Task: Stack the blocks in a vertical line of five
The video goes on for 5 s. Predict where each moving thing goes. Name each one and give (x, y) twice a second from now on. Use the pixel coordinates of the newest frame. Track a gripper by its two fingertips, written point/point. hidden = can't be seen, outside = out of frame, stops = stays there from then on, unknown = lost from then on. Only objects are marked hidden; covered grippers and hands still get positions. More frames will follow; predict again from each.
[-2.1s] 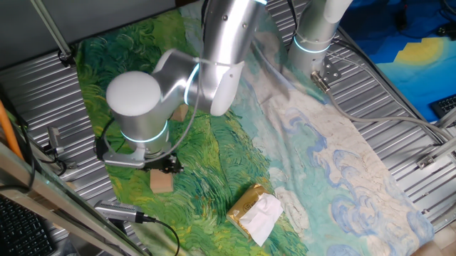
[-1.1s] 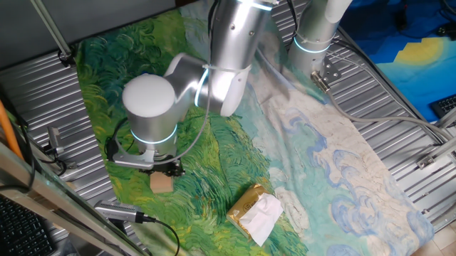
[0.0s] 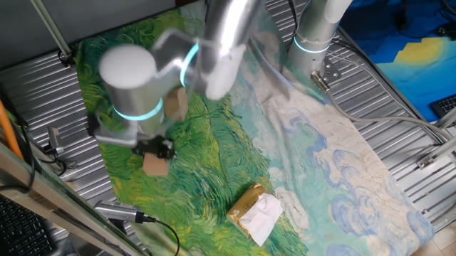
wooden block: (156, 164) (155, 140) (159, 114) (165, 104) (168, 102) (167, 105) (167, 105) (167, 103) (166, 94) (165, 84) (164, 77)
gripper: (166, 156)/(146, 153) (166, 133)/(146, 131) (168, 108)/(149, 105) (180, 94)/(161, 90) (178, 101)/(158, 97) (177, 102)/(157, 97) (176, 103)/(157, 97) (177, 102)/(157, 97) (176, 99)/(156, 94) (172, 79)/(153, 74) (174, 74)/(155, 67)

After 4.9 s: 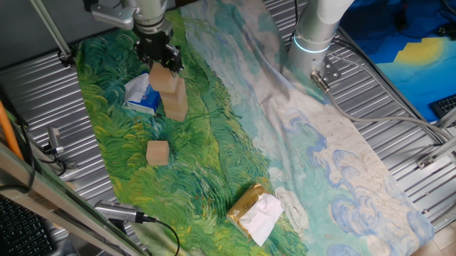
gripper: (173, 75)/(154, 69) (176, 73)/(158, 65) (176, 73)/(159, 64) (177, 73)/(161, 64) (178, 76)/(161, 67) stops

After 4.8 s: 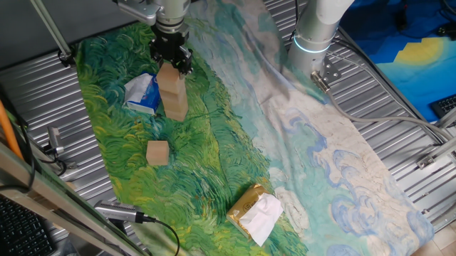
gripper: (181, 76)/(163, 68) (181, 76)/(163, 68) (181, 76)/(163, 68) (181, 76)/(163, 68) (181, 76)/(163, 68) (181, 76)/(162, 68) (183, 75)/(160, 66) (186, 70)/(162, 61) (179, 77)/(158, 70) (178, 97)/(151, 89) (184, 113)/(151, 103)

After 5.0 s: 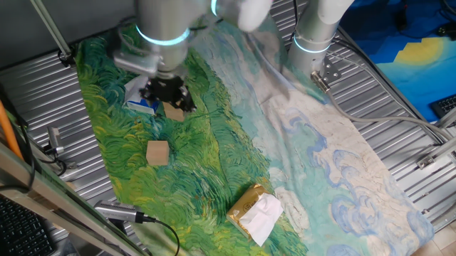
gripper: (185, 114)/(152, 104) (182, 118)/(157, 109) (179, 118)/(161, 110) (179, 118)/(160, 110) (170, 126)/(150, 119) (172, 125)/(147, 117) (171, 123)/(151, 118) (171, 123)/(151, 118) (170, 124)/(151, 119) (164, 139)/(139, 134) (162, 149)/(138, 145)

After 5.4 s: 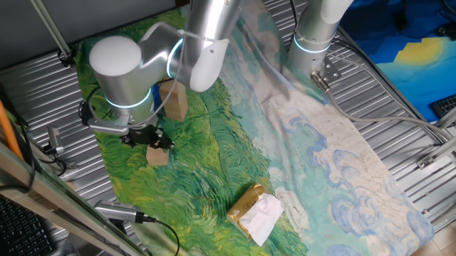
wooden block: (157, 153) (157, 153) (157, 153) (157, 153) (157, 151) (157, 149) (156, 136) (163, 122) (172, 111) stops
gripper: (164, 150)/(136, 147) (168, 150)/(138, 146) (171, 152)/(141, 148) (170, 155)/(146, 151) (167, 155)/(149, 152) (166, 153)/(148, 149) (165, 137)/(146, 133) (173, 122)/(153, 118) (183, 112)/(163, 106) stops

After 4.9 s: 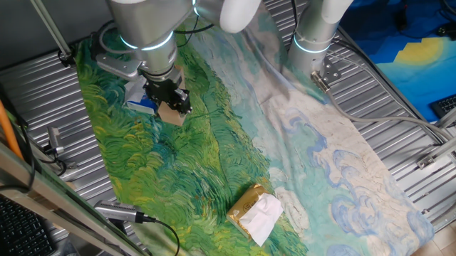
wooden block: (173, 112) (174, 112) (171, 103) (168, 92) (166, 84) (165, 75) (164, 65) stops
gripper: (182, 114)/(163, 106) (182, 113)/(164, 105) (181, 112)/(164, 105) (178, 98)/(159, 91) (176, 82)/(156, 76) (173, 71)/(153, 66) (173, 65)/(154, 60) (174, 65)/(155, 58) (175, 65)/(156, 57) (175, 66)/(156, 59) (175, 68)/(156, 62)

